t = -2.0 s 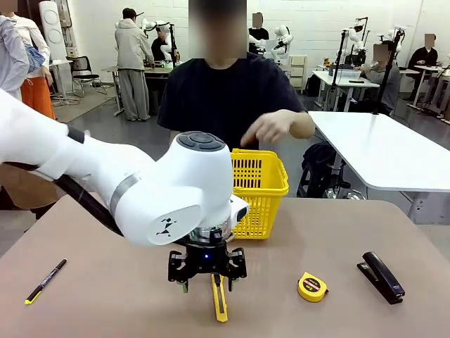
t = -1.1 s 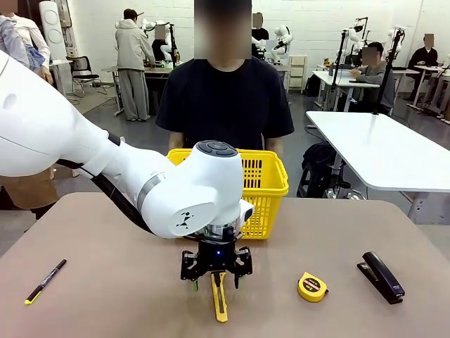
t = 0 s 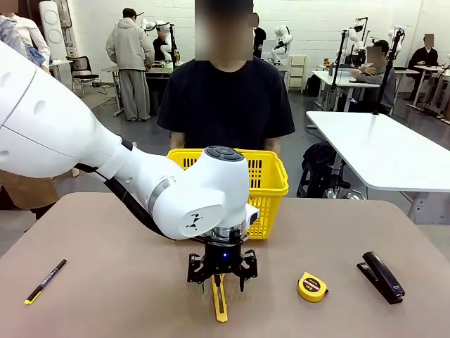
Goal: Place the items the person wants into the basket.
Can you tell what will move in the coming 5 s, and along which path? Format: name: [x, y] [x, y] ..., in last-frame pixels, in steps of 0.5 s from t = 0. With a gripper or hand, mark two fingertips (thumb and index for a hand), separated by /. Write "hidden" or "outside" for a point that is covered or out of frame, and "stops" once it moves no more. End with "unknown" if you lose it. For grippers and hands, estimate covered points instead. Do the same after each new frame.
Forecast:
yellow utility knife: [219, 294] [220, 294] [221, 294] [226, 293] [221, 289] [214, 277] [201, 259] [190, 254] [186, 248] [170, 227] [178, 192]
robot's left gripper: [241, 289]/[204, 291] [240, 290]/[203, 292] [227, 297]/[219, 298] [226, 294]/[226, 294] [231, 294]/[221, 294] [219, 283]/[207, 282] [210, 257]/[196, 256] [200, 255]/[186, 251] [200, 254]/[187, 250] [183, 237]/[171, 232] [177, 168]/[170, 163]

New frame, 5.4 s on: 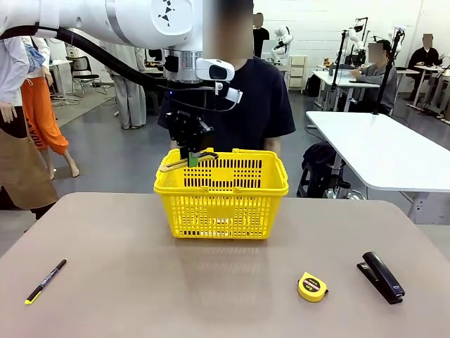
yellow utility knife: [189, 162] [189, 163] [189, 161] [191, 156] [200, 172] [203, 182] [206, 192] [208, 220] stops
robot's left gripper: [193, 166]/[186, 162] [193, 167]/[187, 163] [189, 165]/[184, 160] [194, 159]/[191, 154] [203, 177]/[200, 173] [207, 188]/[204, 184] [209, 193]/[201, 181] [210, 192]/[201, 179] [212, 187]/[201, 172] [199, 160]/[187, 145] [133, 170]/[121, 154]

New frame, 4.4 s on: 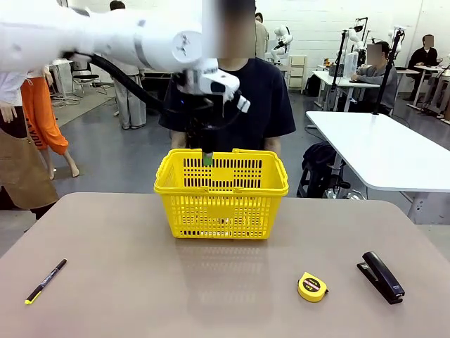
human hand on the left: outside outside outside outside outside outside outside outside outside [158, 145]/[161, 147] [80, 179]/[73, 196]
robot's left gripper: [206, 164]/[195, 149] [146, 168]/[134, 152] [123, 171]/[111, 154] [129, 175]/[117, 159] [129, 174]/[116, 158] [128, 173]/[116, 157] [37, 144]/[51, 127] outside outside outside outside

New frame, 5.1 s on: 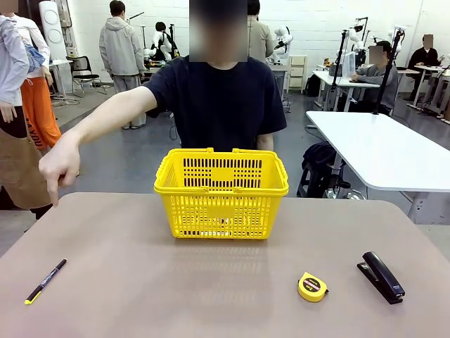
human hand on the left: [64, 185]/[56, 206] [56, 188]/[48, 212] [54, 189]/[47, 214] [56, 184]/[47, 208] [64, 174]/[55, 198] [69, 170]/[59, 193] [71, 169]/[61, 192] [73, 169]/[62, 191] [74, 171]/[65, 191] [85, 173]/[77, 190] [111, 177]/[101, 183]
robot's left gripper: outside outside outside outside [11, 212]/outside [20, 211]/outside [21, 210]/[0, 190] [23, 222]/[1, 202] [49, 229]/[16, 218] [66, 220]/[34, 211] [68, 216]/[37, 208]

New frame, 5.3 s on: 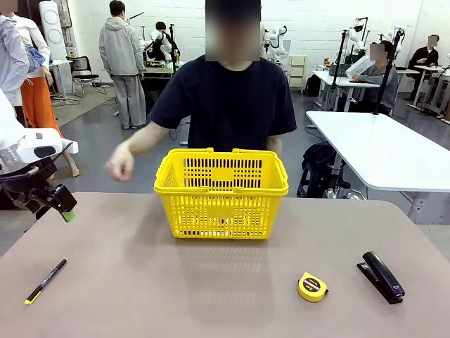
robot's left gripper: [69, 218]/[38, 211] [70, 219]/[39, 211] [77, 219]/[46, 212] [75, 237]/[45, 230] [75, 243]/[46, 236] [70, 260]/[42, 251] [70, 261]/[41, 251] [70, 261]/[41, 251] [69, 263]/[40, 254] [70, 271]/[42, 262] [66, 272]/[50, 266]

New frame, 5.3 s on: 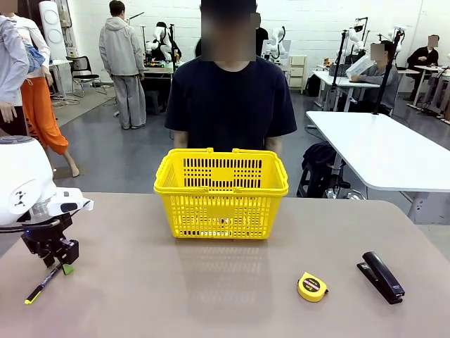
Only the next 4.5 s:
black and yellow highlighter pen: [46, 282] [45, 282] [44, 282] [37, 242] [33, 209] [30, 187] [31, 185] [47, 180] [186, 149] [198, 151]
robot's left gripper: [62, 270]/[55, 268] [63, 268]/[58, 267] [62, 268]/[59, 267] [51, 242]/[48, 240] [64, 185]/[61, 183] [58, 174]/[54, 172] [59, 172]/[55, 171] [75, 167]/[72, 165] [206, 145]/[203, 142] [220, 151]/[219, 148]

